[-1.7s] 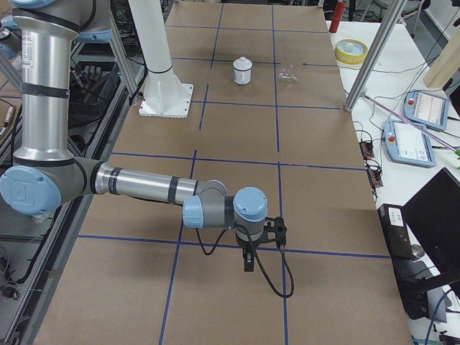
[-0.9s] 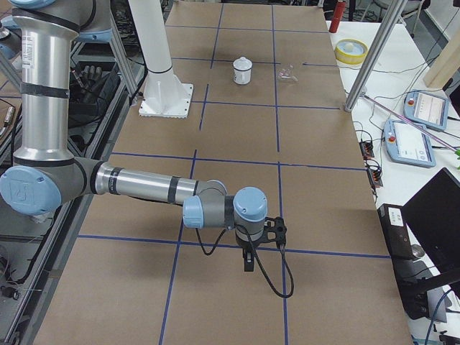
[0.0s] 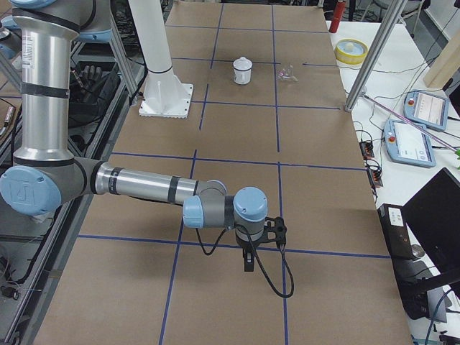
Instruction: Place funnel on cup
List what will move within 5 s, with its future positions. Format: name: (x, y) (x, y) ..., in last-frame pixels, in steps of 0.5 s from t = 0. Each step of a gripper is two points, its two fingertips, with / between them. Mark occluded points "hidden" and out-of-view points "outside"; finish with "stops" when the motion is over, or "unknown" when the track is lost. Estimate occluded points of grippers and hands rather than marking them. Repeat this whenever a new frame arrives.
white round lid with knob: (242, 63) (242, 63) (242, 63) (242, 63) (242, 63) (242, 63) (242, 63) (248, 48) (248, 41) (243, 45) (240, 51)
robot's left gripper: outside (272, 25)/(266, 29) (257, 40)/(254, 46) (246, 53)/(244, 60) (244, 57)/(243, 65) (242, 59)/(241, 67) (243, 62)/(242, 65) (251, 42)/(250, 45) (246, 35)/(244, 38) (241, 48)/(239, 51) (238, 58)/(236, 60)

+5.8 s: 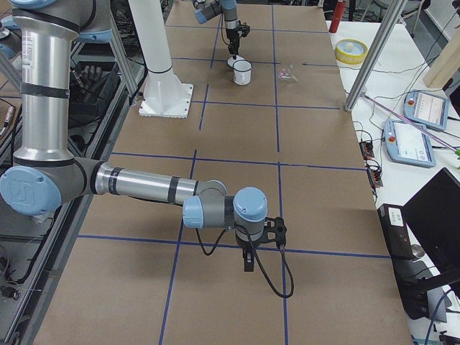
clear funnel: (287, 73) (287, 73) (287, 73) (287, 73) (287, 73) (287, 73) (287, 73) (281, 64) (275, 54) (269, 47) (261, 47)
robot's left gripper: (236, 60)/(234, 63) (238, 57)/(234, 62) (254, 43)/(251, 48) (269, 48)/(274, 49) (282, 68)/(291, 65) (285, 75)/(294, 72) (288, 75)/(291, 74) (290, 70)/(291, 70) (285, 56)/(285, 55) (268, 44)/(268, 44) (256, 47)/(256, 47)

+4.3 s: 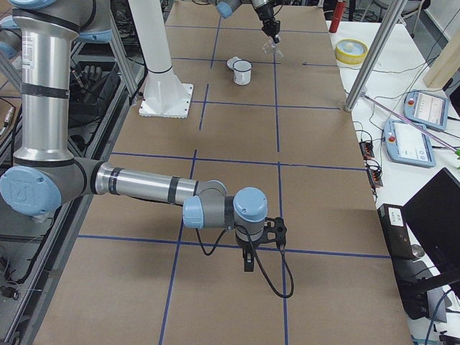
clear funnel: (272, 47) (264, 47) (255, 47) (249, 51) (242, 58) (242, 61) stops
robot's left gripper: (274, 45)/(275, 45) (259, 45)/(259, 45) (253, 54)/(253, 54) (246, 59)/(246, 60) (241, 65)/(240, 66) (240, 68)/(239, 69) (240, 70)/(239, 71) (240, 68)/(239, 72) (253, 50)/(250, 58) (270, 20)/(264, 27) (263, 2)/(259, 8)

